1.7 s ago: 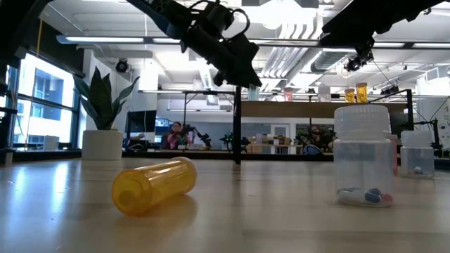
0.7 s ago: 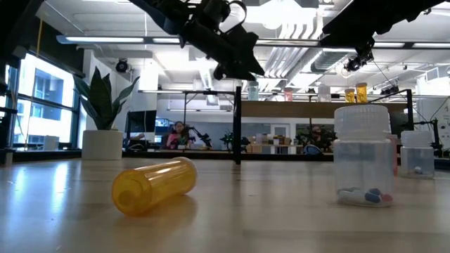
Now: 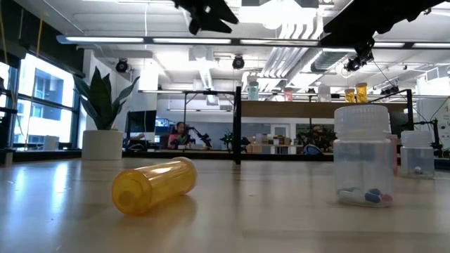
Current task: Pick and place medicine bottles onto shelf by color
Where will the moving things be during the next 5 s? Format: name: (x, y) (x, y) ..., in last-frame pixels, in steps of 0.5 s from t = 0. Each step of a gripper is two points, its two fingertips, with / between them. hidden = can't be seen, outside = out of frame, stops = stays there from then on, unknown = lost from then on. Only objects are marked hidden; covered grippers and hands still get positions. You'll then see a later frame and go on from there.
clear pill bottle with white cap: (364, 155) (364, 155) (364, 155) (364, 155) (364, 155) (364, 155) (364, 155) (365, 155) (357, 130) (331, 67) (312, 18)
robot's left gripper: (230, 30)/(236, 23) (225, 62)/(229, 55) (232, 51)/(234, 38) (234, 42)/(235, 29) (234, 43)/(234, 29) (233, 46)/(233, 33) stops
robot's right gripper: (324, 33)/(321, 44) (329, 31)/(324, 44) (324, 26)/(315, 42) (300, 13)/(287, 33) (346, 35)/(309, 56) (368, 69)/(320, 88) (378, 80)/(326, 96) (374, 111)/(323, 120) (377, 119)/(337, 125) (331, 55)/(309, 62) outside

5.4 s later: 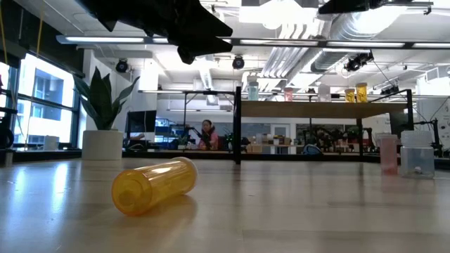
clear pill bottle with white cap: (322, 25) (332, 63) (335, 80) (336, 90) stops
robot's left gripper: (232, 48)/(233, 35) (232, 49)/(232, 36) (232, 49)/(232, 36) (232, 49)/(232, 36) (231, 50)/(232, 37) (231, 50)/(232, 38) (231, 51)/(231, 38) (228, 56)/(229, 43) (224, 42)/(223, 19) (150, 50)/(145, 27) (49, 72)/(42, 47)
robot's right gripper: (320, 11)/(324, 11) (325, 52)/(333, 52) (329, 76)/(336, 76) (329, 85)/(337, 86) (328, 85)/(335, 86) (326, 84)/(337, 85) (326, 69)/(336, 72) (323, 38)/(324, 51) (323, 50)/(325, 60) (323, 35)/(322, 49) (322, 37)/(322, 50)

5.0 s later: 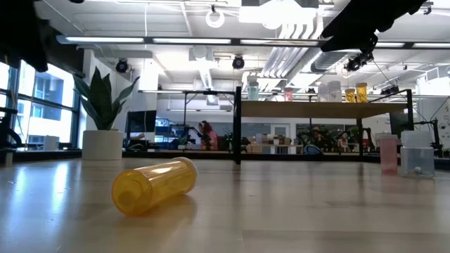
pink pill bottle: hidden hidden hidden hidden hidden hidden hidden hidden hidden (190, 41) (217, 15)
robot's left gripper: (49, 72)/(42, 47) outside outside outside outside outside outside outside (11, 97)/(1, 85) (197, 38)/(199, 30) (212, 5)/outside
robot's right gripper: (322, 37)/(322, 50) (323, 39)/(322, 51) (324, 41)/(323, 53) (324, 41)/(323, 53) (323, 42)/(323, 54) (323, 42)/(323, 54) (323, 42)/(323, 54) (323, 42)/(323, 54) (323, 42)/(323, 54) (335, 64)/(337, 75) (340, 78)/(343, 87)

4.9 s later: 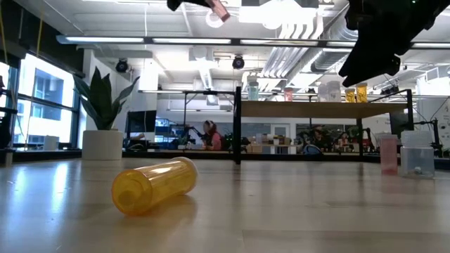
pink pill bottle: (217, 6) (221, 48) (225, 90) (229, 132) (227, 143) (226, 152) stops
robot's left gripper: (213, 6)/outside (211, 24)/(213, 18) (231, 71)/(231, 66) (229, 125)/(227, 123) (229, 134)/(227, 131) (227, 144)/(224, 142) (230, 144)/(226, 141) (223, 110)/(219, 100) (194, 49)/(190, 40) (160, 79)/(155, 73) (176, 78)/(173, 71)
robot's right gripper: (340, 76)/(344, 86) (327, 63)/(328, 73) (318, 46)/(316, 57) (318, 46)/(317, 58) (319, 47)/(317, 58) (319, 48)/(318, 59) (319, 48)/(318, 59) (319, 47)/(317, 58) (298, 37)/(296, 49) (280, 33)/(276, 47) (243, 58)/(243, 69)

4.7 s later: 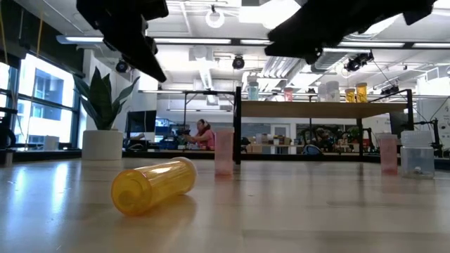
pink pill bottle: (224, 152) (224, 152) (224, 152) (224, 152) (226, 141) (233, 112) (240, 84) (271, 34) (288, 60) (291, 88) (292, 92)
robot's left gripper: (165, 81)/(161, 76) (181, 76)/(180, 69) (181, 76)/(180, 69) (181, 76)/(180, 69) (182, 76)/(180, 69) (183, 78)/(183, 72) (177, 86)/(178, 79) stops
robot's right gripper: (267, 38)/(264, 52) (228, 69)/(228, 78) (222, 84)/(218, 89) (218, 112)/(215, 113) (218, 135)/(216, 134) (218, 136)/(216, 136) (236, 76)/(235, 77) (272, 9)/(274, 10) (287, 56)/(292, 57) (285, 85)/(289, 85) (287, 88)/(292, 88)

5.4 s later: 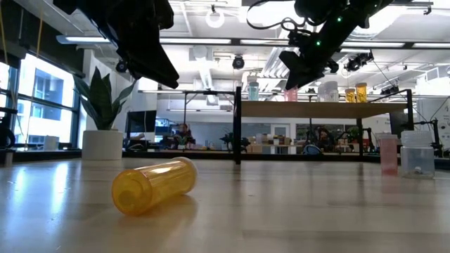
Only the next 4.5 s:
robot's right gripper: (287, 89)/(294, 89) (287, 85)/(294, 85) (290, 65)/(296, 68) (324, 67)/(325, 74) (368, 89)/(366, 96) (401, 90)/(398, 97) (413, 88)/(413, 97) (425, 102)/(427, 109) (421, 125)/(425, 127) (411, 136)/(417, 136)

